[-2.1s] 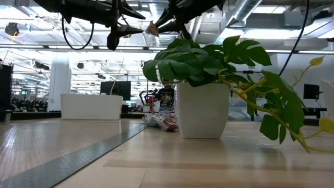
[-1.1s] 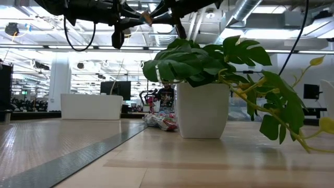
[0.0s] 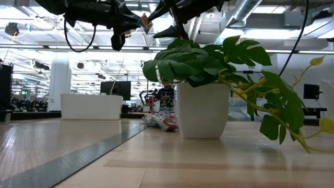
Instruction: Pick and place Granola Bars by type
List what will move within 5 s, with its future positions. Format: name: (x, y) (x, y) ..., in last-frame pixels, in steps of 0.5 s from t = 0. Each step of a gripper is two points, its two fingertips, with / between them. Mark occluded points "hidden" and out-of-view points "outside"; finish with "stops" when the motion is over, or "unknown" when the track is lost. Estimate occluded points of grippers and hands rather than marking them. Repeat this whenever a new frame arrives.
orange and blue granola bar: (145, 23) (141, 37) (120, 74) hidden hidden hidden hidden hidden hidden hidden hidden
robot's left gripper: (145, 28)/(145, 27) (143, 36)/(143, 36) (121, 69)/(121, 69) (100, 80)/(102, 80) (97, 80)/(104, 80) (117, 68)/(122, 65) (105, 41)/(106, 36) (97, 43)/(97, 36) (96, 50)/(96, 43) (95, 51)/(94, 44) (94, 62)/(93, 55)
robot's right gripper: (146, 16)/(153, 31) (146, 13)/(152, 27) (147, 16)/(153, 29) (148, 17)/(153, 30) (148, 18)/(153, 30) (150, 20)/(155, 33) (153, 25)/(158, 36) (156, 30)/(161, 41) (159, 33)/(164, 43) (161, 35)/(166, 45) (166, 39)/(170, 48)

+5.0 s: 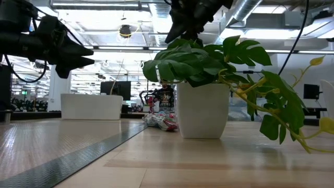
robot's right gripper: (166, 39)/(170, 48) (181, 80)/(180, 83) (187, 111)/(184, 111) (182, 116)/(180, 116) (180, 116)/(180, 116) (182, 112)/(180, 112) (178, 112)/(173, 110) (174, 112)/(169, 111) (181, 122)/(176, 120) (181, 120)/(180, 119) (193, 85)/(194, 87)

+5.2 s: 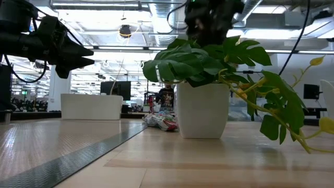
red and green granola bar: hidden (273, 23) (296, 27) hidden hidden hidden hidden hidden hidden hidden hidden
robot's right gripper: (201, 66)/(203, 68) (249, 36)/(252, 38) (315, 13)/(321, 14) outside outside outside (274, 11)/(284, 29) (212, 36)/(214, 45) (193, 70)/(193, 73) (170, 79)/(175, 84) (161, 88)/(171, 94)

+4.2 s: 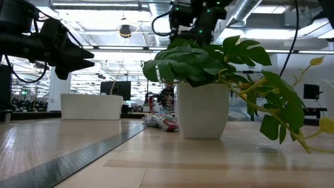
red and white granola bar: (162, 122) (162, 122) (162, 122) (162, 122) (162, 122) (160, 118) (148, 96) hidden hidden hidden hidden
robot's right gripper: (185, 79)/(188, 81) (163, 80)/(170, 85) (155, 93)/(167, 100) (148, 102)/(162, 107) (149, 120)/(162, 123) (153, 121)/(161, 123) (139, 97)/(143, 100) (126, 23)/(129, 28) outside outside outside

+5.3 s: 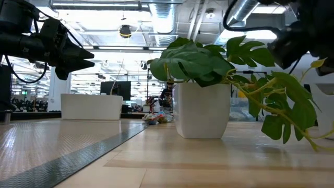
red and tan granola bar: (165, 118) (165, 118) (165, 118) (165, 118) (165, 118) (165, 118) (165, 118) (166, 117) (166, 115) (166, 66) (213, 20)
robot's right gripper: outside outside outside/(288, 16) (187, 37)/(188, 48) (161, 80)/(171, 85) (160, 102)/(174, 106) (155, 106)/(168, 111) (161, 116)/(170, 118) (163, 117)/(165, 118) (155, 72)/(156, 74) outside

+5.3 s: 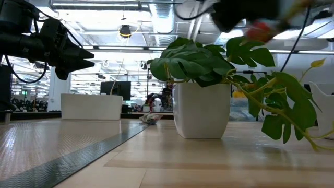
red and tan granola bar: (278, 21) (317, 68) (331, 89) hidden hidden hidden hidden hidden hidden hidden hidden
white and blue granola bar: (151, 119) (151, 119) (151, 119) (151, 119) (151, 119) (151, 119) (151, 119) (151, 119) (152, 119) (154, 108) (156, 101)
robot's right gripper: (272, 11)/(274, 14) outside outside outside (232, 17)/(233, 28) (165, 54)/(170, 59) (146, 86)/(158, 90) (143, 108)/(156, 110) (145, 115)/(156, 117) (149, 116)/(151, 116) (155, 76)/(155, 76)

